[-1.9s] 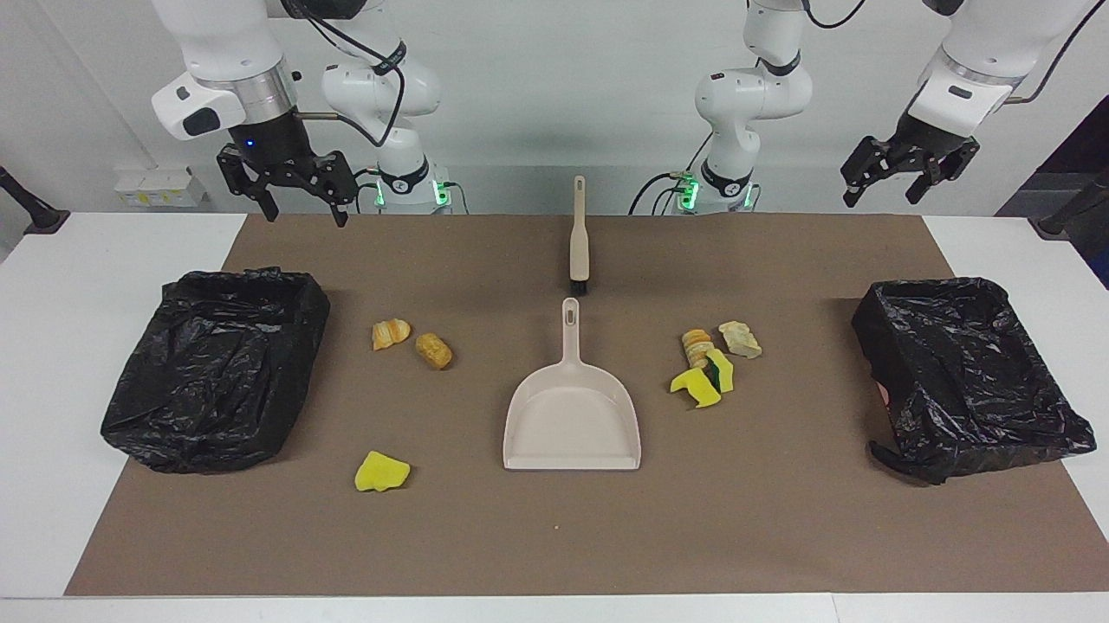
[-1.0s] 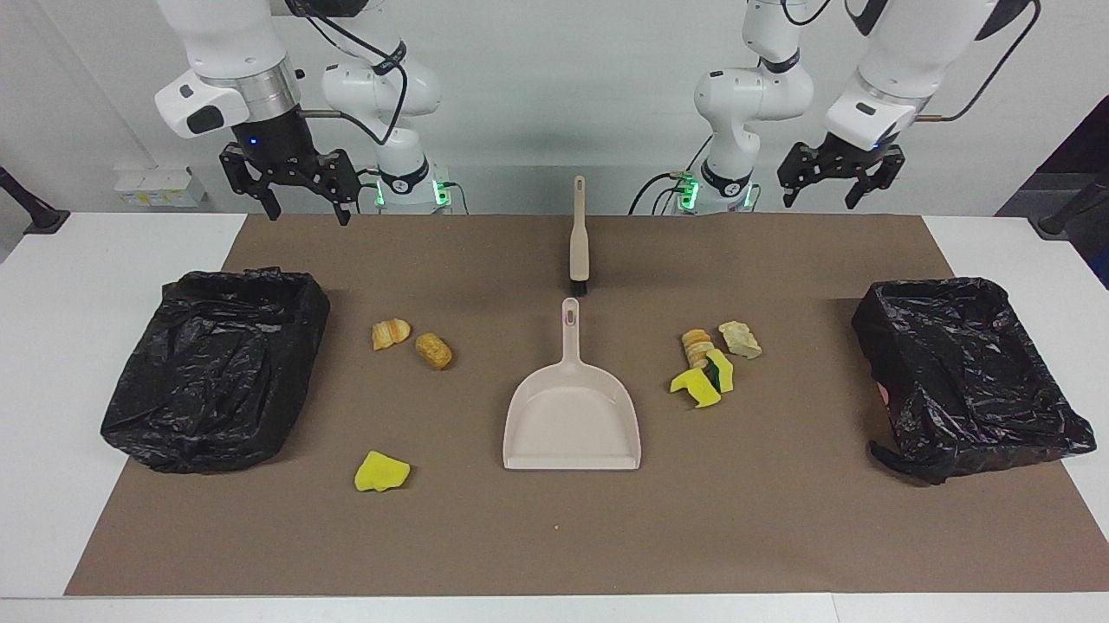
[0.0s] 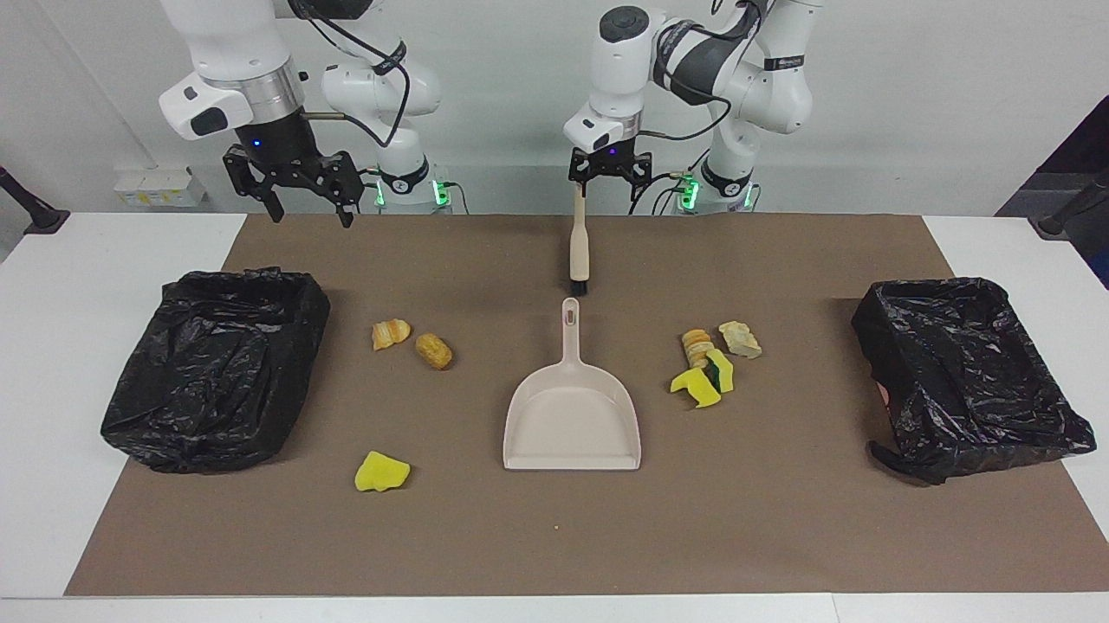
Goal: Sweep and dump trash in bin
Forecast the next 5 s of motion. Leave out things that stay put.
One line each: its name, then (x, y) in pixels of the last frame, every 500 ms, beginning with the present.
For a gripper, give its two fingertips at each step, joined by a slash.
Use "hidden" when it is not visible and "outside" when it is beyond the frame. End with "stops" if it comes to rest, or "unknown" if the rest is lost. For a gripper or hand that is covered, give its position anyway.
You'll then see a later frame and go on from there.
beige hand brush with black bristles: (579, 239) (579, 239) (579, 239) (579, 239) (595, 238) (652, 237) (722, 249) (776, 291) (768, 299) (749, 308) (716, 315)
small yellow and green sponge piece: (719, 370) (719, 370) (719, 370) (719, 370) (719, 370) (719, 370) (719, 370) (719, 370) (719, 370) (716, 370) (692, 370)
striped bread roll piece: (698, 348) (698, 348) (698, 348) (698, 348) (698, 348) (698, 348) (698, 348) (698, 348) (698, 348) (693, 350) (668, 358)
pale croissant piece: (740, 339) (740, 339) (740, 339) (740, 339) (740, 339) (740, 339) (740, 339) (740, 339) (740, 339) (729, 341) (697, 349)
robot's left gripper: (586, 195)/(630, 198) (560, 203)/(599, 206) (557, 205)/(595, 209) (563, 212)/(592, 214) (581, 214)/(592, 214) (640, 203)/(652, 203) (704, 212)/(716, 211) (748, 255)/(760, 252) (747, 271)/(757, 266) (719, 281)/(729, 278) (686, 290)/(697, 288)
robot's right gripper: (281, 219)/(345, 224) (343, 246)/(406, 250) (433, 292)/(492, 298) (469, 313)/(526, 318) (513, 334)/(563, 335) (549, 351)/(589, 350) (552, 355)/(574, 355) (558, 353)/(574, 352) (543, 356)/(557, 349) (516, 372)/(524, 359) (513, 375)/(516, 361)

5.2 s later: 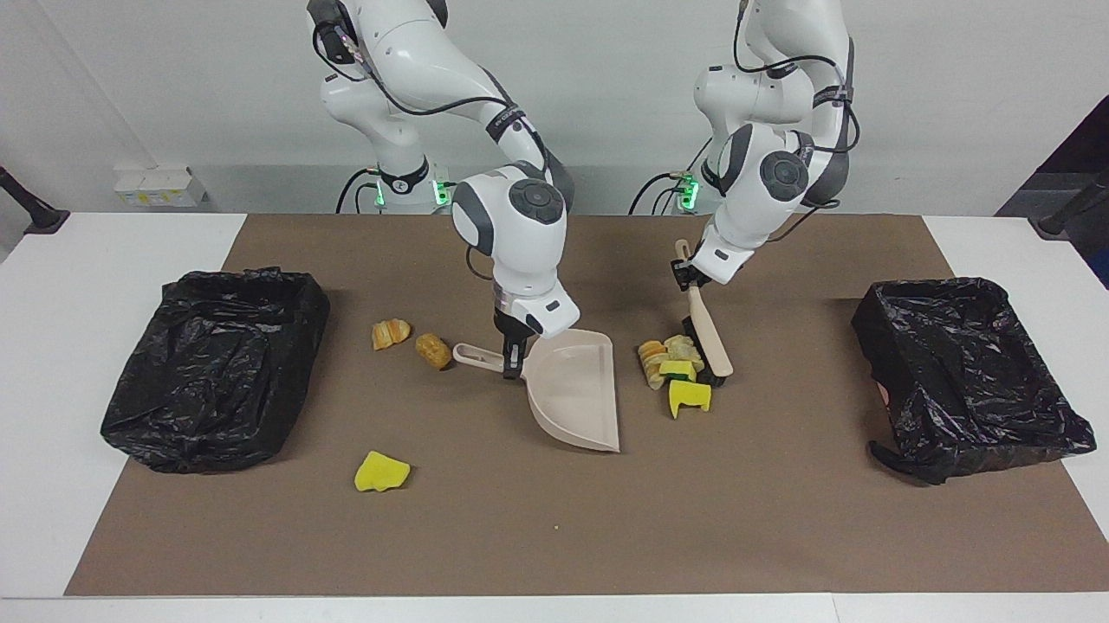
beige hand brush with black bristles: (704, 317) (708, 320) (686, 321) (639, 320) (631, 327) (690, 334) (667, 339) (637, 337) (617, 326) (610, 318) (640, 316)
notched yellow sponge piece: (688, 396) (688, 398) (683, 399) (670, 399) (665, 398) (662, 397) (650, 392) (624, 382) (599, 373) (594, 369) (621, 372)
small yellow and green sponge piece: (676, 372) (676, 372) (663, 374) (628, 379) (613, 388) (617, 393) (618, 392) (599, 389) (574, 389) stops
striped bread roll piece: (653, 362) (653, 362) (642, 363) (618, 363) (622, 358) (622, 363) (623, 361) (603, 357) (579, 354) stops
pale croissant piece: (683, 353) (684, 355) (670, 355) (632, 357) (608, 359) (607, 361) (609, 361) (581, 364) (552, 371) stops
robot's left gripper: (684, 288)/(695, 287) (704, 293)/(716, 292) (669, 288)/(681, 287) (612, 289)/(624, 289) (602, 287)/(614, 288) (683, 302)/(695, 303) (667, 319)/(679, 320) (620, 301)/(632, 302) (609, 293)/(621, 294) (597, 281)/(609, 282) (622, 285)/(635, 285)

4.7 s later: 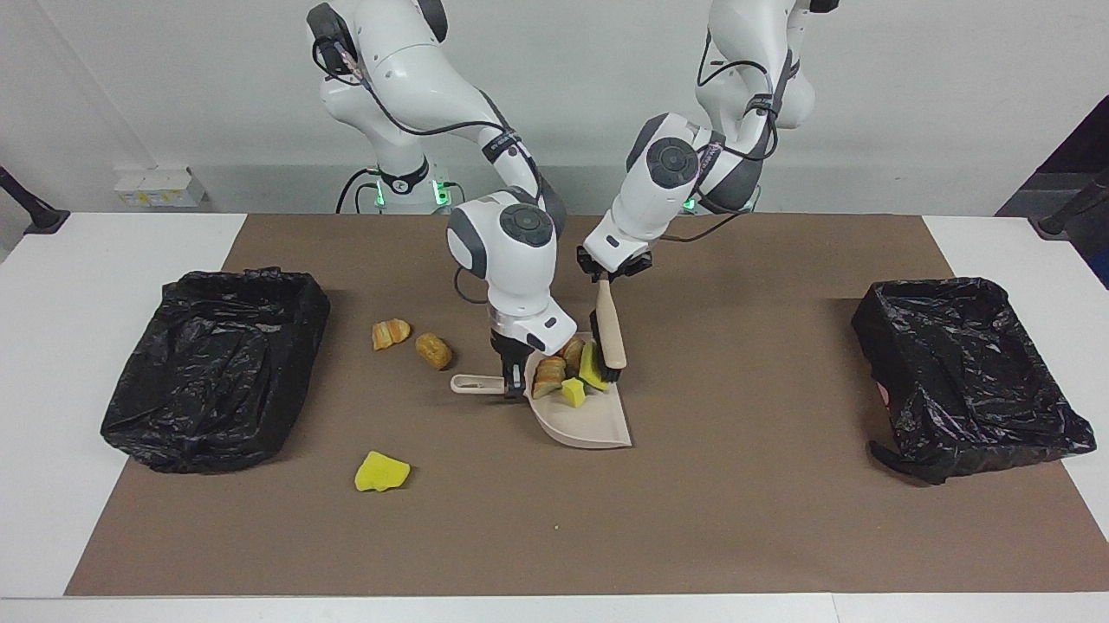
beige hand brush with black bristles: (607, 315) (660, 317) (706, 308) (660, 313) (621, 307) (613, 307) (607, 298) (601, 299) (590, 299) (582, 281) (587, 266)
notched yellow sponge piece: (593, 367) (638, 375) (639, 375) (631, 373) (621, 371) (610, 382) (600, 375) (593, 374) (589, 370) (580, 357) (572, 344)
robot's left gripper: (595, 280)/(607, 281) (640, 281)/(653, 281) (684, 275)/(697, 273) (646, 292)/(658, 291) (600, 272)/(611, 272) (604, 277)/(616, 279) (604, 258)/(615, 262) (599, 265)/(611, 269) (587, 265)/(598, 269) (587, 245)/(598, 249) (591, 224)/(602, 229)

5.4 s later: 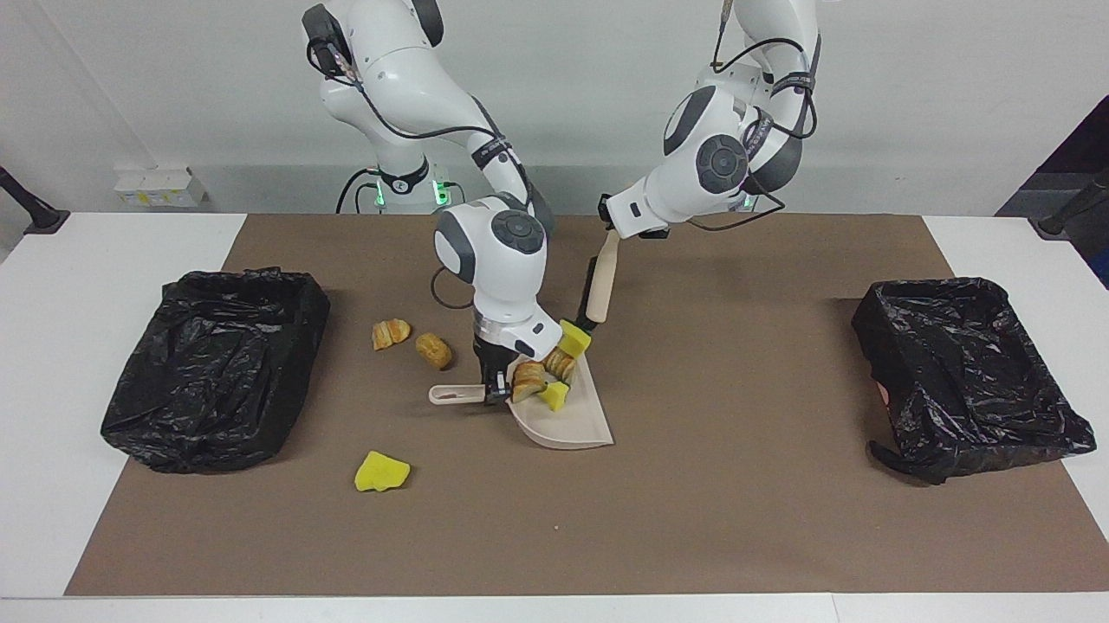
beige dustpan: (542, 391) (534, 395) (537, 392) (556, 385) (554, 386) (551, 388) (550, 388) (543, 392) (529, 391) (486, 383) (400, 366)
beige hand brush with black bristles: (601, 268) (605, 285) (634, 301) (651, 272) (628, 273) (609, 298) (599, 320) (604, 312) (607, 291) (597, 266) (591, 259)
notched yellow sponge piece: (574, 339) (590, 359) (599, 352) (617, 348) (616, 350) (606, 362) (586, 384) (579, 390) (567, 390) (529, 387) (442, 372)
small yellow and green sponge piece: (554, 395) (546, 398) (549, 396) (566, 388) (564, 390) (562, 392) (558, 396) (550, 400) (537, 398) (498, 393) (410, 374)
striped bread roll piece: (560, 363) (552, 365) (554, 363) (570, 357) (570, 358) (568, 359) (565, 361) (561, 363) (551, 361) (518, 351) (442, 333)
pale croissant piece: (529, 381) (519, 382) (521, 381) (540, 374) (538, 374) (537, 376) (536, 377) (529, 381) (517, 380) (481, 369) (400, 349)
robot's left gripper: (610, 227)/(621, 233) (604, 244)/(616, 248) (640, 271)/(652, 273) (628, 233)/(639, 231) (607, 245)/(618, 242) (582, 274)/(593, 272) (581, 295)/(592, 295) (586, 284)/(597, 284) (585, 247)/(598, 246) (578, 227)/(589, 227) (574, 229)/(585, 229)
robot's right gripper: (490, 404)/(488, 390) (481, 407)/(478, 393) (484, 407)/(481, 393) (503, 400)/(500, 386) (501, 400)/(498, 387) (499, 401)/(496, 387) (498, 401)/(495, 388) (489, 405)/(486, 391) (487, 405)/(485, 391) (450, 400)/(450, 385) (348, 372)/(352, 356)

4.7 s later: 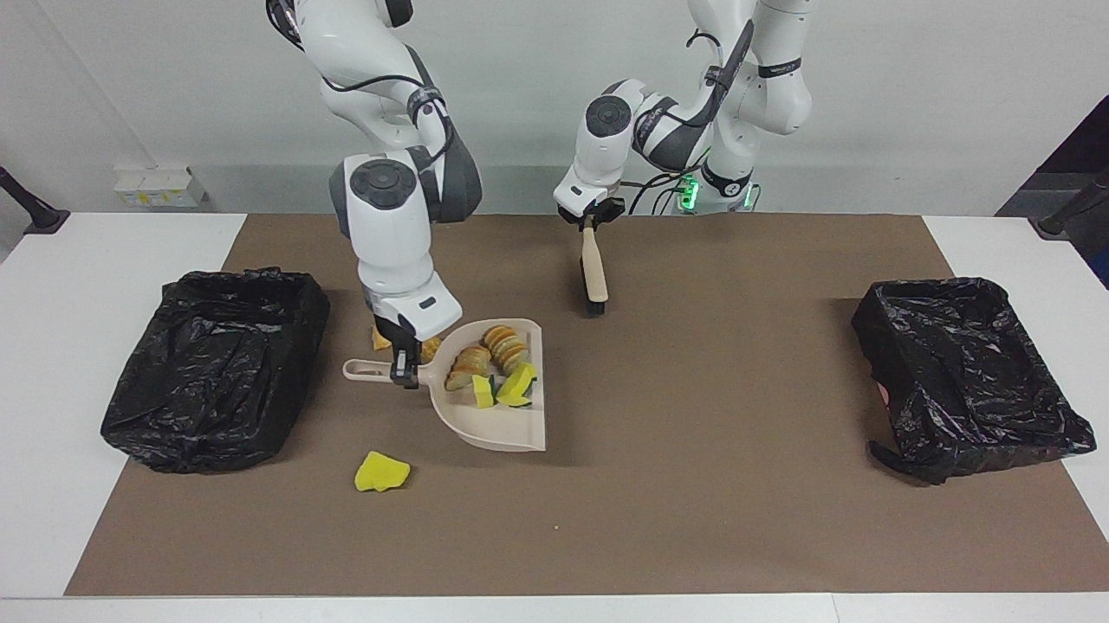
beige dustpan: (470, 381) (359, 357) (253, 334) (184, 317) (154, 318) (166, 335) (154, 322) (122, 298) (180, 316) (304, 360) (409, 407)
notched yellow sponge piece: (515, 386) (399, 364) (287, 341) (217, 330) (198, 340) (225, 366) stops
small yellow and green sponge piece: (483, 391) (366, 364) (253, 337) (183, 321) (165, 327) (200, 348) (218, 347) stops
striped bread roll piece: (506, 348) (403, 325) (304, 301) (238, 289) (218, 298) (250, 323) (261, 327) (260, 329) (260, 329) hidden (260, 329)
pale croissant piece: (468, 365) (360, 339) (258, 312) (191, 295) (170, 300) (210, 325) (225, 324) (213, 331) hidden (213, 331) (213, 331)
robot's left gripper: (580, 229)/(591, 229) (571, 230)/(582, 230) (578, 237)/(589, 237) (582, 247)/(598, 246) (611, 272)/(653, 266) (696, 282)/(740, 277) (765, 268)/(814, 266) (795, 238)/(849, 235) (815, 211)/(872, 208) (817, 211)/(874, 208) (825, 211)/(880, 207)
robot's right gripper: (417, 388)/(419, 373) (297, 360)/(304, 344) (177, 319)/(189, 305) (92, 282)/(107, 269) (74, 290)/(87, 276) (96, 306)/(108, 292) (87, 280)/(100, 266) (56, 251)/(69, 237) (100, 263)/(115, 251) (235, 306)/(253, 297) (362, 346)/(381, 341)

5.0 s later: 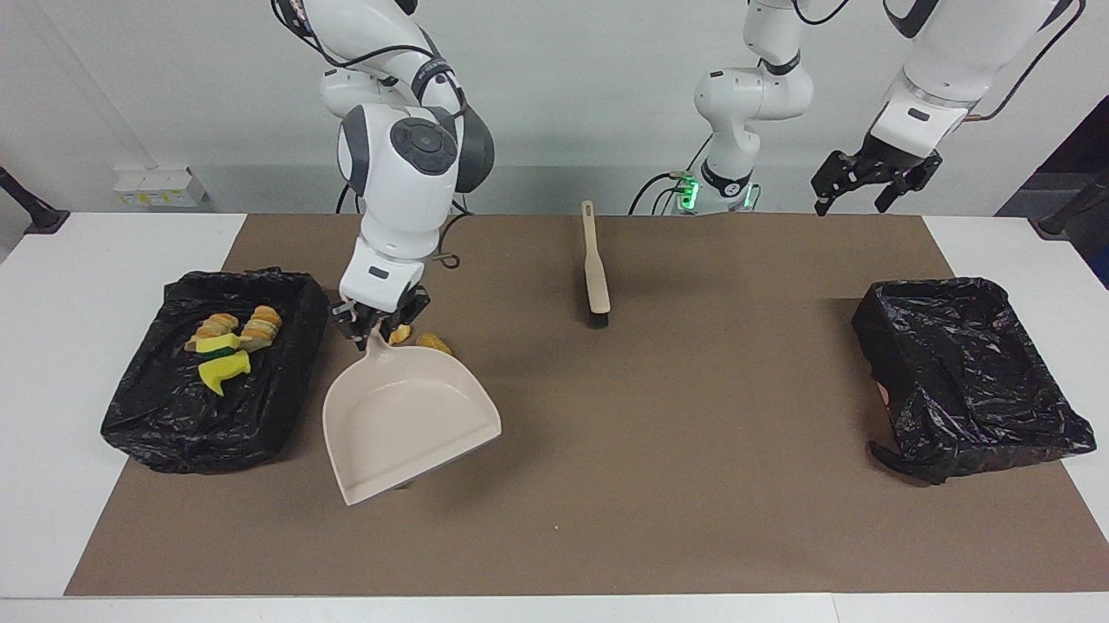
beige dustpan: (405, 407) (511, 417) (587, 418) (613, 420) stops
robot's right gripper: (359, 345)/(378, 340) (494, 356)/(512, 355) (574, 359)/(592, 359) (591, 363)/(608, 363) (601, 367)/(617, 367) (600, 368)/(616, 368) (596, 368)/(621, 368) (583, 355)/(634, 355) (554, 325)/(611, 327) (557, 283)/(612, 283) (549, 249)/(596, 249)

